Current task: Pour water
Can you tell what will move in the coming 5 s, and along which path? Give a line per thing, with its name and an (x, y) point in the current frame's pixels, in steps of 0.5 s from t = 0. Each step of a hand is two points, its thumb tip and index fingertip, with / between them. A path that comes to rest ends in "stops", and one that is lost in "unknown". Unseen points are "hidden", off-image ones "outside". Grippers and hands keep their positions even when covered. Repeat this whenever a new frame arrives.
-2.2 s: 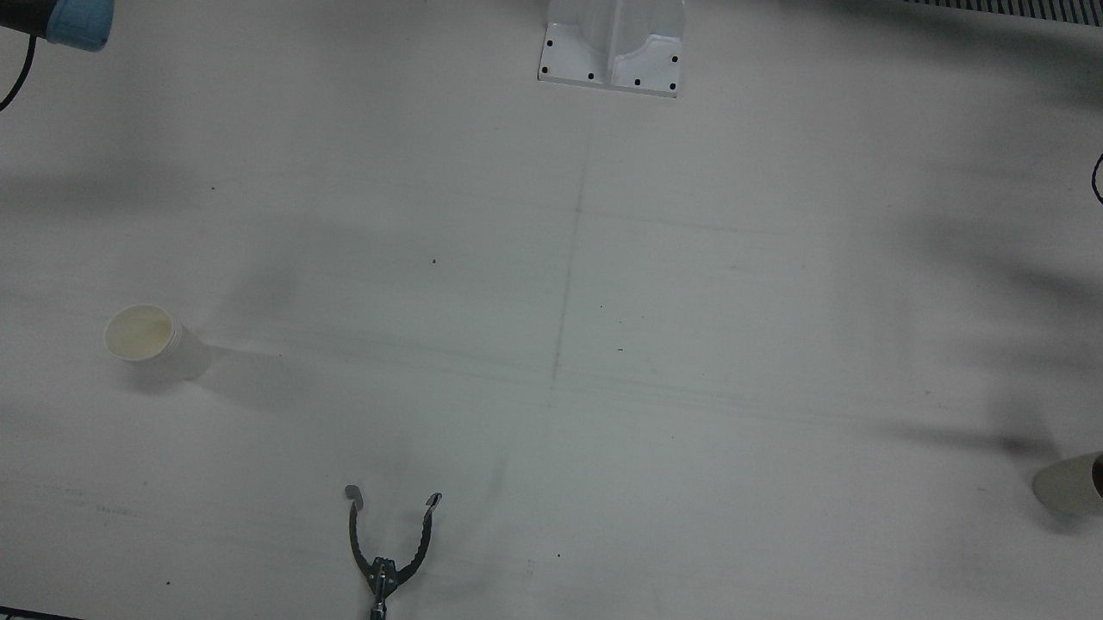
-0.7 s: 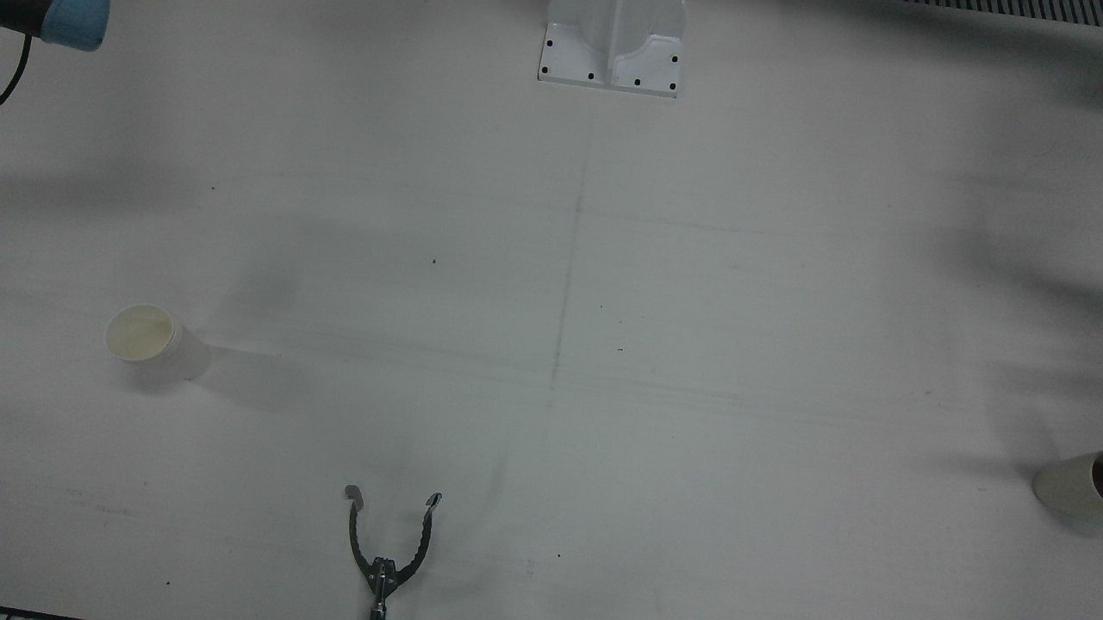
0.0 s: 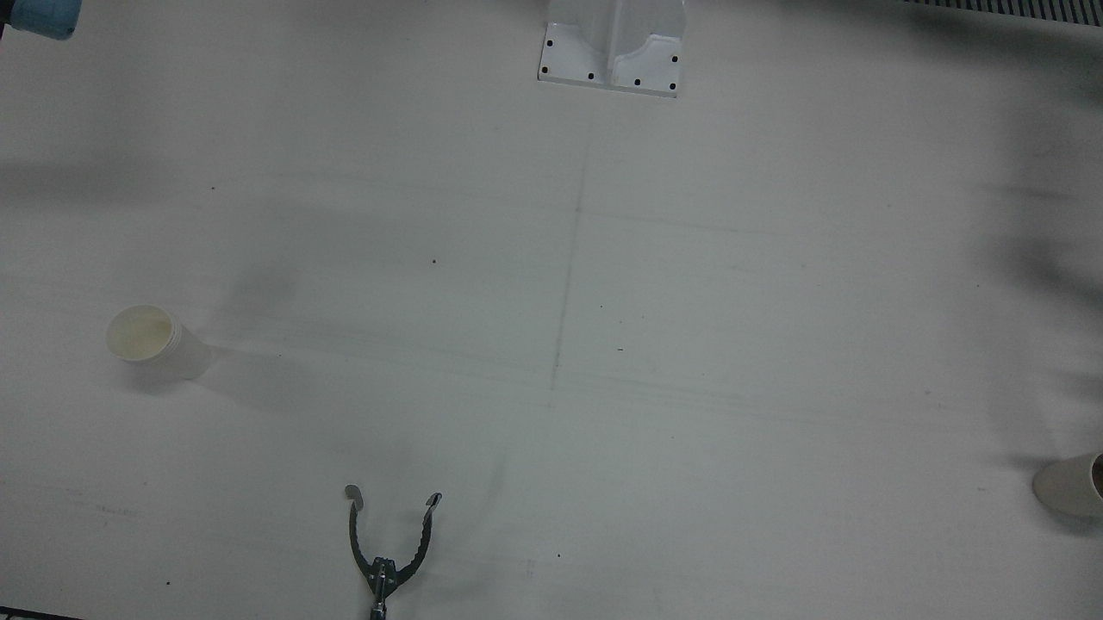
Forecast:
right robot hand: outside outside outside outside (1053, 415)/(1101, 513) (1046, 423)/(1101, 520) (1040, 428)/(1096, 522) (1036, 425)/(1071, 512) (1033, 422)/(1059, 506) (1032, 419)/(1063, 504) (1031, 415)/(1068, 503)

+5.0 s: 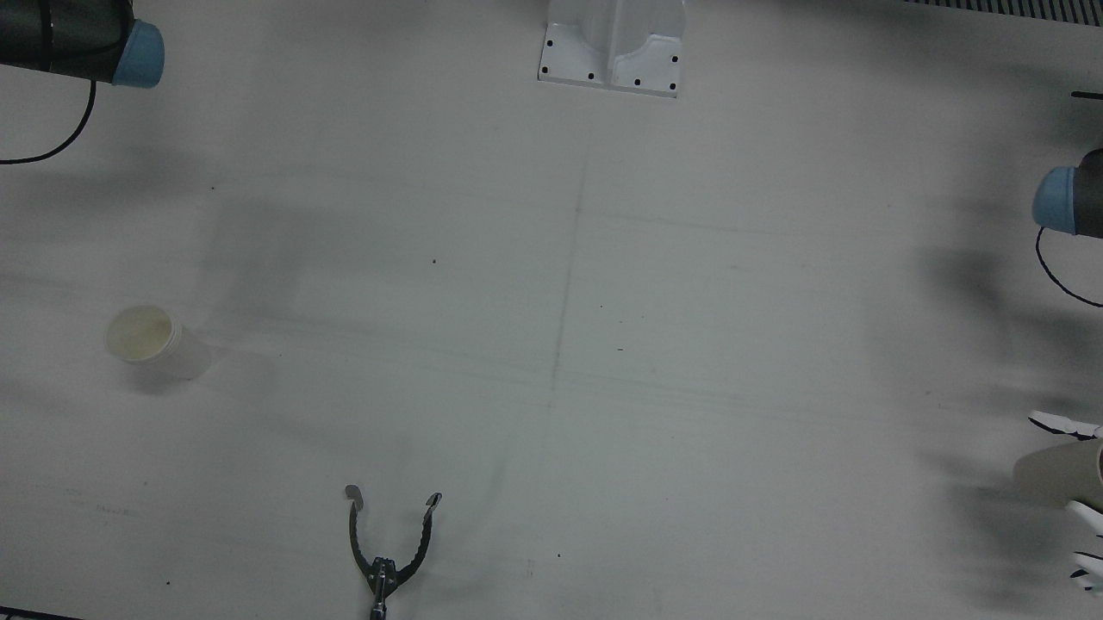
left robot hand: outside outside outside (154, 298)/(75, 424) (128, 293)/(43, 417) (102, 287)/(12, 410) (114, 289)/(8, 403) (139, 292)/(23, 398) (160, 295)/(52, 399) (180, 299)/(80, 400) (191, 314)/(94, 412)
right robot hand: (1031, 415)/(1069, 503) (1031, 414)/(1069, 503) (1031, 413)/(1070, 503) (1030, 412)/(1070, 503) (1030, 413)/(1070, 503) (1029, 415)/(1070, 503) (1033, 416)/(1075, 505) (1037, 418)/(1081, 507) (1040, 420)/(1086, 508) stops

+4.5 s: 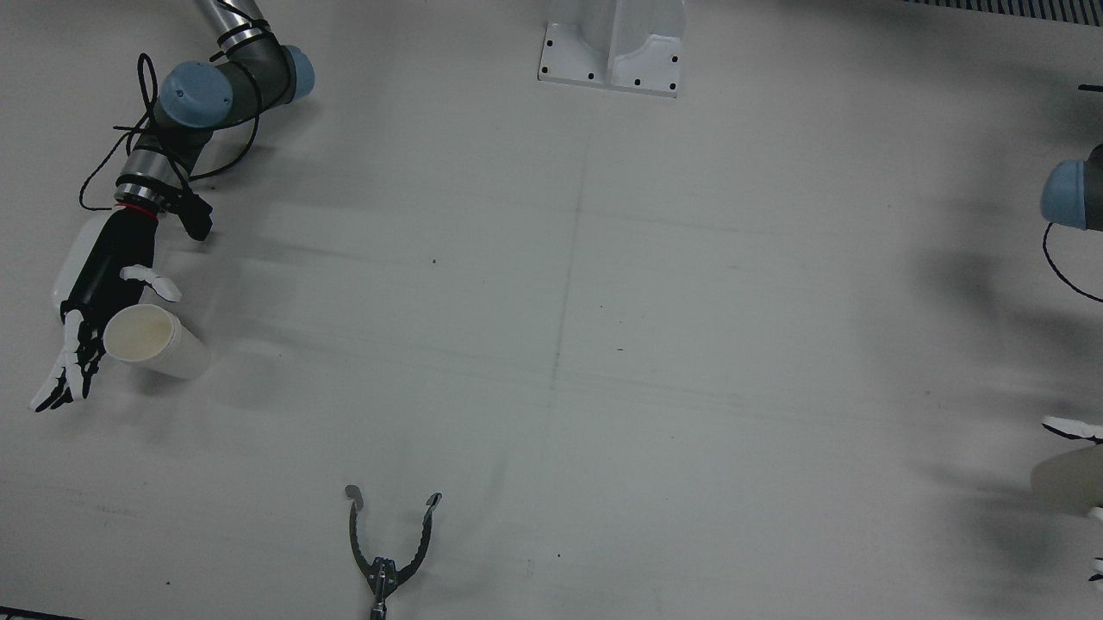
white paper cup: (155, 343) (158, 344) (150, 342) (137, 338) (124, 334) (70, 327) (80, 308) (122, 285) (198, 239) (317, 163) (381, 123)
gray cup: (1091, 479) (1091, 479) (1086, 477) (1077, 475) (1068, 473) (929, 455) (760, 376) (606, 279) (517, 223) (510, 216) (506, 213)
left robot hand: (179, 298)/(79, 400) (191, 313)/(93, 411) (185, 319)/(103, 408) (168, 320)/(110, 397) (152, 322)/(116, 386) (94, 317)/(75, 366) (119, 290)/(92, 342) (182, 255)/(139, 318) (271, 209)/(224, 276) (391, 148)/(357, 212) (459, 118)/(427, 180)
right robot hand: (1043, 422)/(1091, 510) (1043, 422)/(1091, 511) (1038, 420)/(1084, 510) (1029, 417)/(1074, 507) (1021, 414)/(1064, 504) (888, 392)/(899, 480) (741, 326)/(718, 395) (611, 247)/(561, 294) (536, 201)/(471, 234) (529, 196)/(463, 226) (526, 193)/(459, 221)

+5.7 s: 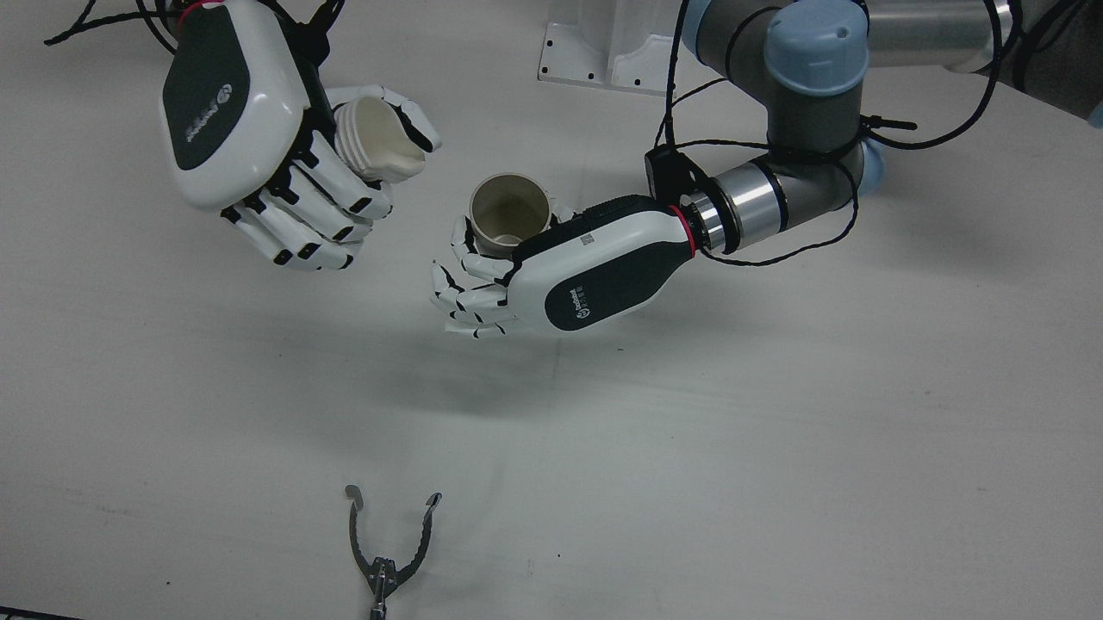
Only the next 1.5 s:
white paper cup: (352, 145) (7, 157) hidden hidden
gray cup: (512, 217) (677, 357) (874, 421) (1067, 484)
left robot hand: (434, 146)/(388, 208) (64, 148)/(0, 210) outside outside
right robot hand: (536, 193)/(462, 224) (666, 299)/(624, 372) (874, 373)/(866, 449) (1077, 446)/(1101, 524)

